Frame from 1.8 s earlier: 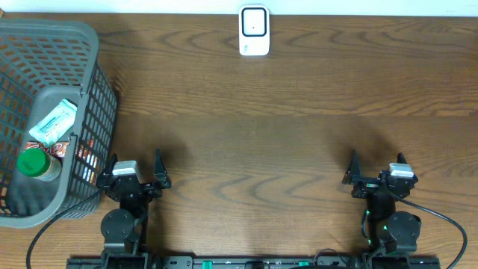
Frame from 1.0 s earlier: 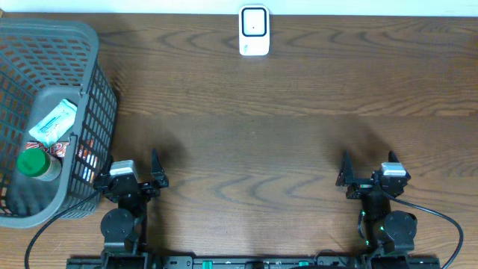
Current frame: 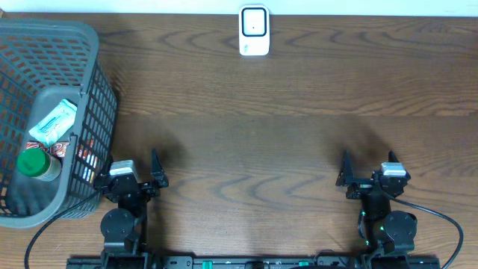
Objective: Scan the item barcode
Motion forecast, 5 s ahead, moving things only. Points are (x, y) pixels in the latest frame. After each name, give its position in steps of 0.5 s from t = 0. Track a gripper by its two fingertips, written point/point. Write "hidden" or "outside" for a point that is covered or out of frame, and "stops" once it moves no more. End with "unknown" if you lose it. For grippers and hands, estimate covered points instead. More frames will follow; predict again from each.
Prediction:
robot's left gripper: (112, 156)/(152, 150) (112, 156)/(152, 150) (112, 156)/(152, 150) (111, 156)/(152, 151) (112, 156)/(152, 151) (133, 154)/(172, 157) (156, 147)/(192, 160) (172, 145)/(204, 160) (148, 121)/(187, 130) (72, 87)/(120, 69) outside/(15, 99)

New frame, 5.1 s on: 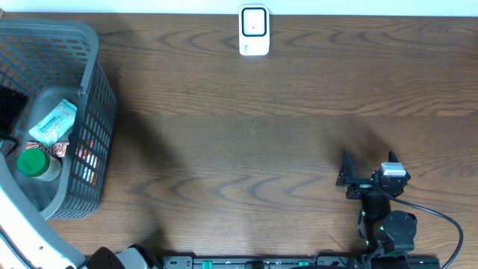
jar with green lid: (39, 164) (39, 164) (39, 164) (39, 164) (39, 164) (40, 165) (40, 164) hidden (67, 85) (186, 114) (198, 129)
robot's left gripper: outside/(9, 104) (7, 167)/(23, 127) (20, 175)/(36, 139) (17, 178)/(33, 143) (19, 181)/(35, 146) (28, 183)/(43, 153) (35, 181)/(46, 158) outside (78, 81)/(96, 61) (178, 118)/(199, 102) (193, 139)/(208, 122)

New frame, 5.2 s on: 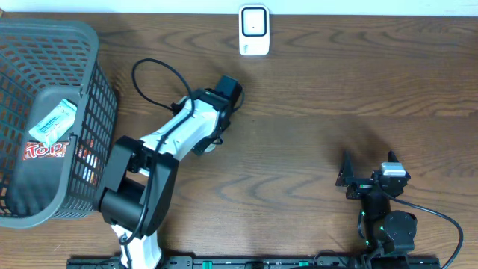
small orange and white packet: (88, 167) (88, 167) (88, 167) (88, 167) (88, 167) (82, 161) (66, 146) (57, 137) hidden hidden hidden
robot's left gripper: (194, 145)/(211, 127) (167, 85)/(205, 66) outside/(16, 101) (52, 163)/(64, 125) (76, 176)/(87, 143) (88, 189)/(99, 156) (90, 182)/(96, 166) (20, 105)/(25, 82) (209, 78)/(228, 69) (251, 118)/(267, 112) (249, 134)/(272, 127)

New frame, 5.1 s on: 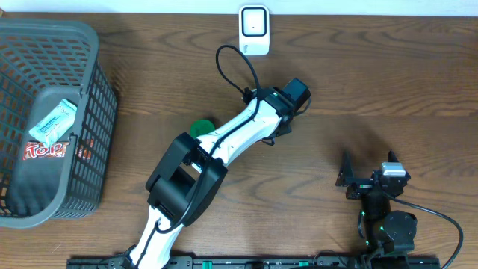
red Top candy bar: (58, 150) (58, 150) (58, 150) (58, 150) (58, 150) (58, 151) (52, 148) (41, 118) (82, 65) (194, 52) (275, 78)
robot's left gripper: (246, 135)/(273, 126) (209, 85)/(251, 73) (14, 120)/(47, 78) (35, 149)/(50, 111) (55, 164)/(67, 133) (57, 166)/(69, 136) (64, 158)/(65, 157) (31, 121)/(32, 119) (92, 63)/(92, 61) (204, 57)/(205, 56) (278, 95)/(278, 95)

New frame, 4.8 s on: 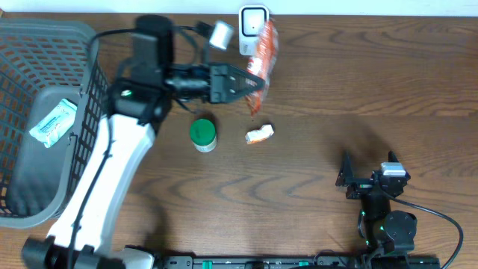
small orange and white packet: (260, 134) (260, 134) (260, 134) hidden hidden (261, 149) stops
red Top candy bar: (262, 67) (289, 91) (297, 99) (303, 115) (295, 121) (288, 128) stops
light teal wipes pack: (54, 123) (54, 123) (54, 123) (54, 123) (54, 123) (54, 123) (54, 123) (54, 123) (54, 122) (55, 122) (56, 133)
robot's left gripper: (262, 82)/(262, 82) (288, 106)/(289, 106) (294, 105)/(294, 105) (299, 127)/(300, 127) (275, 129)/(300, 132) (174, 64)/(214, 60) (18, 103)/(43, 65) (43, 137)/(52, 102) (46, 147)/(52, 113) (48, 136)/(49, 129) (34, 126)/(34, 125)

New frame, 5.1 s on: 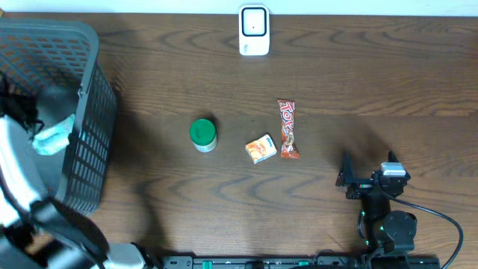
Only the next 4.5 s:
light teal wipes pack: (57, 136) (58, 138) (58, 138) (58, 138) (55, 129) (46, 105) (127, 56) (268, 101) (308, 132) (311, 137)
robot's left gripper: (22, 118)/(22, 117) (26, 146)/(32, 108) (62, 164)/(54, 131) (64, 152)/(54, 127) (64, 146)/(62, 135) (40, 112)/(36, 100) (131, 61)/(134, 48) (272, 104)/(282, 98) (300, 138)/(310, 135) (304, 138)/(323, 134)

